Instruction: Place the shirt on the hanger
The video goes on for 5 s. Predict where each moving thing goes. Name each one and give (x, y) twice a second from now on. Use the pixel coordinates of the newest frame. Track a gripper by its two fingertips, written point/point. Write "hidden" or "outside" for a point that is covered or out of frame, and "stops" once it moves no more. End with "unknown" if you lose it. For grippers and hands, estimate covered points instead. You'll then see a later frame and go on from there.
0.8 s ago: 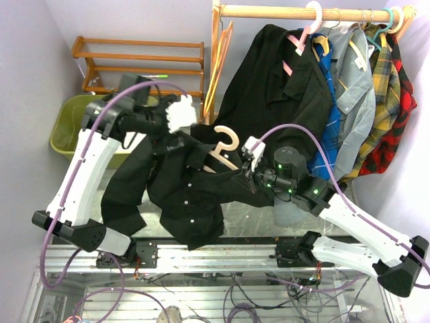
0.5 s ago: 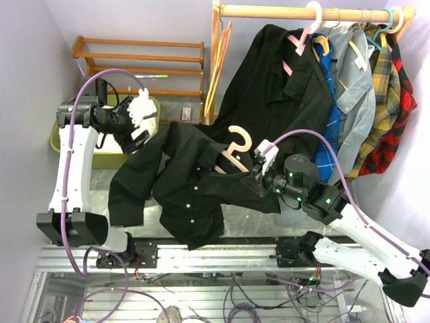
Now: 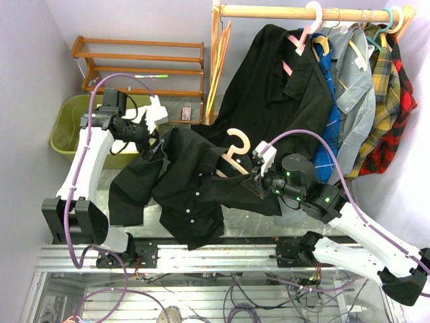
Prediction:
black button-up shirt: (188, 183) (185, 184) (191, 182) (207, 165) (223, 144) (232, 139) (241, 133) (249, 126) (252, 115) (256, 110) (259, 108)
beige plastic hanger: (227, 159) (219, 161) (227, 152) (239, 116) (252, 81) (265, 76) (278, 72) (290, 66) (294, 47) (295, 40) (294, 37)
orange hanger: (218, 65) (218, 65) (218, 65) (218, 61) (221, 54) (229, 53) (238, 53) (245, 52) (243, 52) (242, 52) (239, 52)
robot's left gripper: (160, 138)/(167, 156) (130, 137)/(130, 137) (119, 116)/(133, 132) (121, 126)/(138, 136) (99, 129)/(124, 131) (101, 128)/(125, 130) (103, 131)/(127, 133) (104, 130)/(128, 133) (106, 131)/(129, 133) stops
robot's right gripper: (242, 181)/(243, 180) (239, 181)/(240, 180) (244, 173)/(245, 172) (257, 142)/(259, 141) (272, 103)/(274, 103) (292, 127)/(294, 126) (301, 132)/(303, 132) (290, 94)/(292, 94) (299, 77)/(302, 76) (298, 69)/(301, 69) (301, 63)/(303, 63)

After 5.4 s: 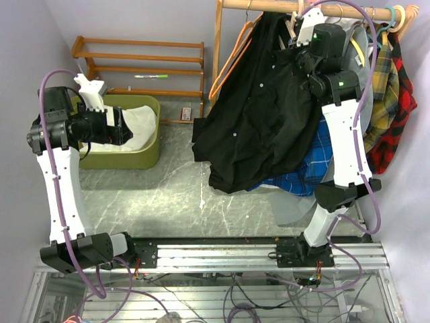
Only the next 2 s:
beige plastic hanger: (290, 36) (286, 37) (283, 38) stops
robot's left gripper: (110, 130)/(132, 134) (110, 131)/(132, 134) (110, 132)/(132, 135) (97, 129)/(122, 129) unknown
robot's right gripper: (295, 60)/(298, 59) (290, 63)/(292, 62) (278, 68)/(294, 66) (317, 83)/(349, 87) unknown

